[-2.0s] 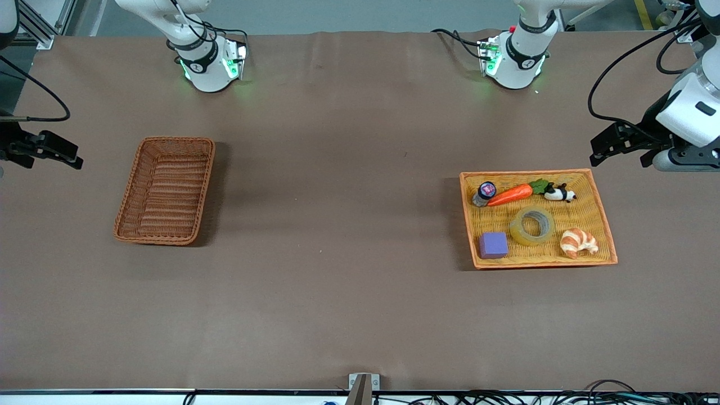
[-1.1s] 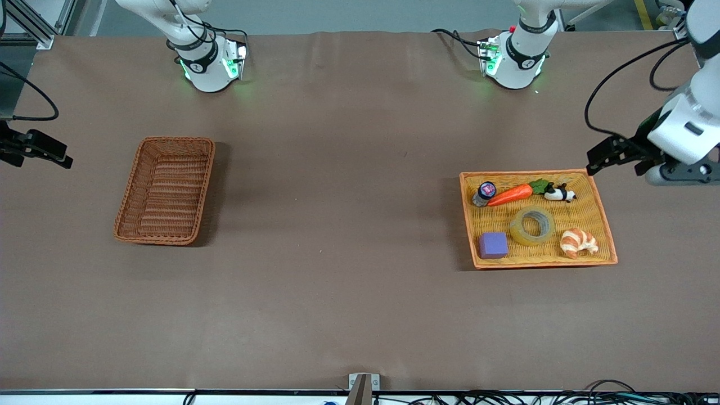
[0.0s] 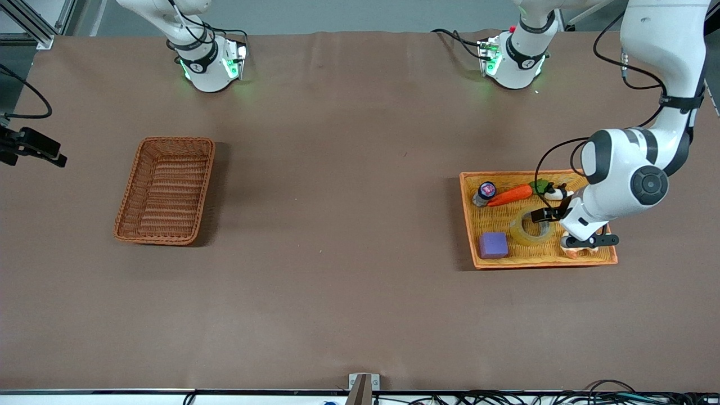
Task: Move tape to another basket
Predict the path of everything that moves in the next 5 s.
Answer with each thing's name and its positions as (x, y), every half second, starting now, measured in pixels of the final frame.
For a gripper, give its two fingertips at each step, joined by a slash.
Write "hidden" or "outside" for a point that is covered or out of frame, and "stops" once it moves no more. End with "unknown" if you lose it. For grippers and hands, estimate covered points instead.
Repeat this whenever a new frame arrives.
yellowish tape roll: (532, 226) (532, 226) (527, 225) (503, 221) (469, 217) (384, 206) (330, 199) (322, 200) stops
robot's left gripper: (535, 220)/(565, 218) (532, 225)/(561, 223) (539, 227)/(547, 226) (548, 230)/(555, 230) (480, 219)/(488, 219) (393, 208)/(401, 208) (340, 202)/(347, 203) (326, 201)/(340, 202) (346, 212)/(369, 212) (410, 211)/(448, 210) (498, 218)/(539, 219)
robot's right gripper: (17, 161)/(63, 163) (18, 161)/(64, 162) (17, 160)/(63, 161) (16, 160)/(62, 161) (16, 159)/(62, 161) (17, 160)/(62, 161) (17, 160)/(63, 161) (18, 160)/(64, 161) (45, 174)/(90, 172) (168, 211)/(207, 203) (249, 223)/(282, 213)

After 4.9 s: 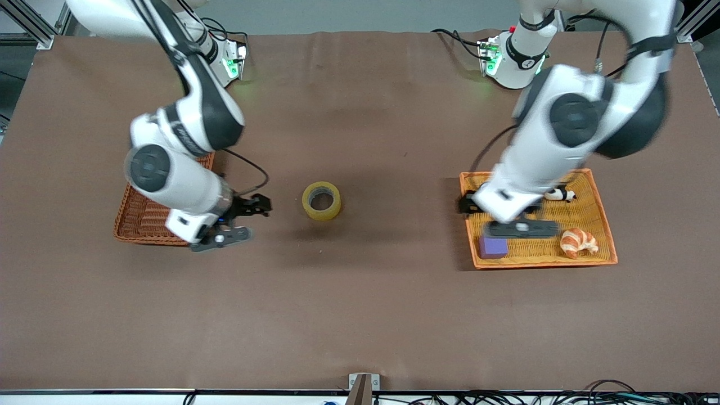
yellowish tape roll: (322, 200) (322, 200) (321, 200) (318, 201) (314, 202) (277, 198) (220, 191) (162, 184) (162, 186) (169, 189) (169, 189)
robot's left gripper: (465, 216)/(505, 216) (572, 202)/(619, 204) (587, 155)/(637, 157) (580, 153)/(627, 155) (577, 156)/(624, 158) (584, 155)/(631, 156) stops
robot's right gripper: (231, 222)/(265, 213) (292, 212)/(321, 203) (296, 205)/(324, 197) (294, 208)/(317, 202) (302, 205)/(309, 204) (231, 212)/(239, 211) (149, 199)/(156, 197) (136, 190)/(143, 188) (142, 190)/(149, 188) (144, 194)/(157, 189) (101, 204)/(132, 198)

